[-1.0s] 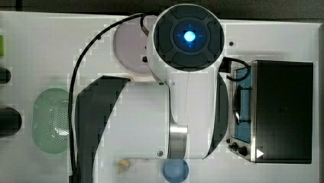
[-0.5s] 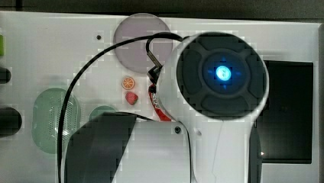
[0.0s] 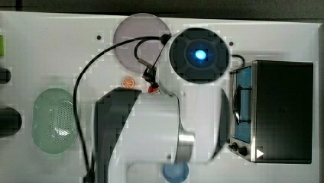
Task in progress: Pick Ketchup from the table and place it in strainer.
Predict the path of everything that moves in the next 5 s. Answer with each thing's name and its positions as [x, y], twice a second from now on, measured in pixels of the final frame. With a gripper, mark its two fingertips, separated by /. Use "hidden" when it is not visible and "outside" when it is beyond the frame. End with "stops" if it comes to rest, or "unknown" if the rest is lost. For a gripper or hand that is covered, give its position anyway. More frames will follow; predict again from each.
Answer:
red ketchup bottle: [162, 105] hidden hidden hidden hidden hidden hidden [138, 114] [84, 122] [57, 125] hidden
gripper: [185, 96]/[156, 81] [181, 90]/[155, 92] [176, 92]/[153, 97] [173, 95]/[152, 101] [169, 101]/[150, 106] [167, 102]/[153, 106] [171, 102]/[154, 107] [144, 98]/[123, 102] [85, 115]/[65, 116] [58, 121]/[39, 119] [68, 121]/[44, 116]

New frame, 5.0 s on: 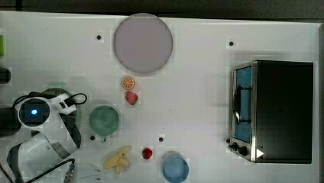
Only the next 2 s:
gripper: [67, 121]/[43, 117] [74, 109]/[48, 101] [96, 107]/[67, 87] [163, 119]/[140, 88] [188, 118]/[169, 87]

